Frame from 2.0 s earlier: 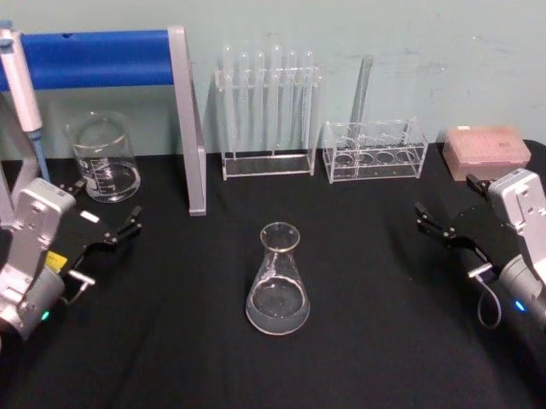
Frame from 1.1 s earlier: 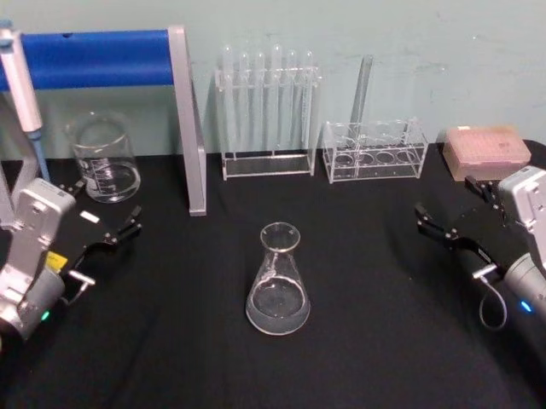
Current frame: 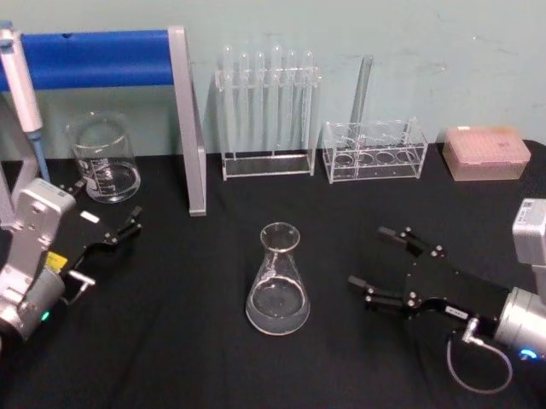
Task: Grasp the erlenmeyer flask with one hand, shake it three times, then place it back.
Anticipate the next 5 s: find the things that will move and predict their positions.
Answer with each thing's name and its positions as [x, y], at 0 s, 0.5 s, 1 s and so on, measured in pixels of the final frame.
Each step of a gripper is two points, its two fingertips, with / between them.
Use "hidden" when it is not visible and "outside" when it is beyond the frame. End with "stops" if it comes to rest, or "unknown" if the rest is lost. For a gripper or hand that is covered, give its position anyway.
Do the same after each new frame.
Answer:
glass erlenmeyer flask: [278, 282] [278, 282] [278, 282] [278, 282] [278, 282] [278, 282] [278, 282] [278, 282] [279, 282] [287, 261] [327, 208]
robot's right gripper: [355, 281]/[384, 234] [319, 290]/[343, 245] [294, 284]/[315, 238] [276, 277]/[296, 231] [263, 275]/[283, 229] [260, 275]/[279, 229] [260, 275]/[280, 229] [263, 265]/[275, 238] [265, 262]/[274, 241] [274, 237]/[285, 218] [317, 170]/[336, 155]

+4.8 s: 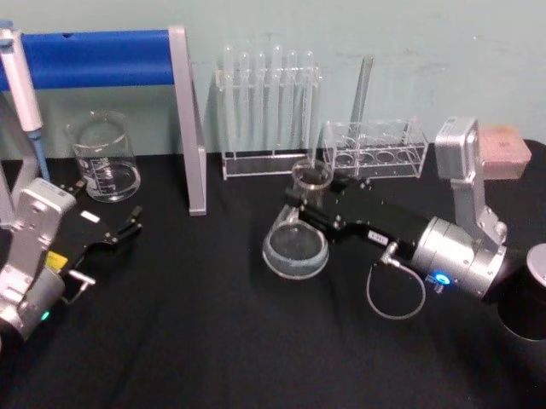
glass erlenmeyer flask: [300, 223] [367, 185] [359, 191] [354, 194] [362, 189] [370, 183] [345, 190] [320, 196] [294, 203] [365, 181] [448, 175]
robot's right gripper: [295, 191]/[311, 174] [366, 152]/[388, 139] [410, 150]/[434, 140] [319, 172]/[339, 155] [269, 198]/[287, 177] [368, 150]/[391, 137] [453, 139]/[479, 130] [362, 151]/[385, 138] [283, 173]/[302, 156] [355, 147]/[377, 134] [459, 141]/[485, 133]

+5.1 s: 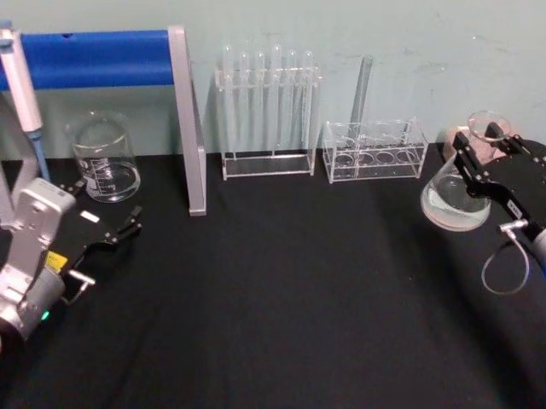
glass erlenmeyer flask: [465, 175] [402, 181] [384, 184] [367, 188] [433, 179] [474, 179] [375, 195] [337, 210] [335, 218] [329, 232] [320, 244]
robot's right gripper: [465, 141]/[492, 134] [394, 148]/[418, 137] [308, 174]/[328, 158] [364, 154]/[386, 142] [493, 139]/[520, 133] [477, 143]/[504, 136] [364, 162]/[386, 149] [328, 178]/[347, 162] [327, 187]/[345, 170] [320, 203]/[336, 185] [312, 216]/[326, 198]

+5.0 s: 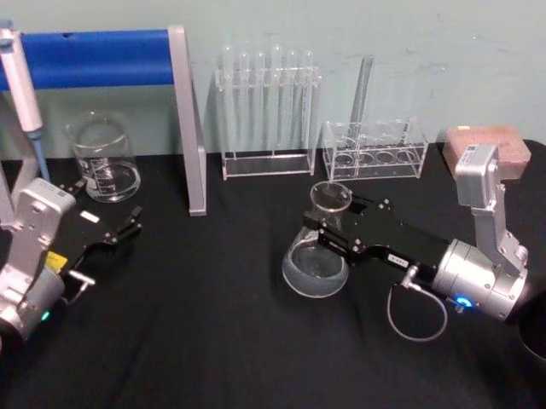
glass erlenmeyer flask: [320, 244] [315, 251] [311, 260] [307, 267] stops
robot's right gripper: [312, 216]/[326, 198] [306, 224]/[319, 206] [301, 234]/[313, 216] [296, 242]/[308, 224] [294, 246]/[307, 228] [297, 246]/[310, 228] [297, 245]/[310, 228] [297, 245]/[310, 228] [297, 246]/[310, 228] [290, 255]/[317, 220] [290, 257]/[319, 218]

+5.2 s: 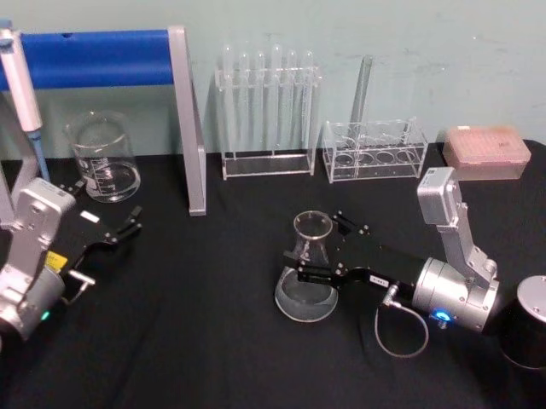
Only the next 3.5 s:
robot's right gripper: [290, 257]/[319, 218] [298, 264]/[326, 225] [324, 276]/[351, 235] [380, 228]/[418, 198] [410, 192]/[459, 175] [414, 208]/[462, 199] [408, 209]/[456, 199] [409, 209]/[457, 199]

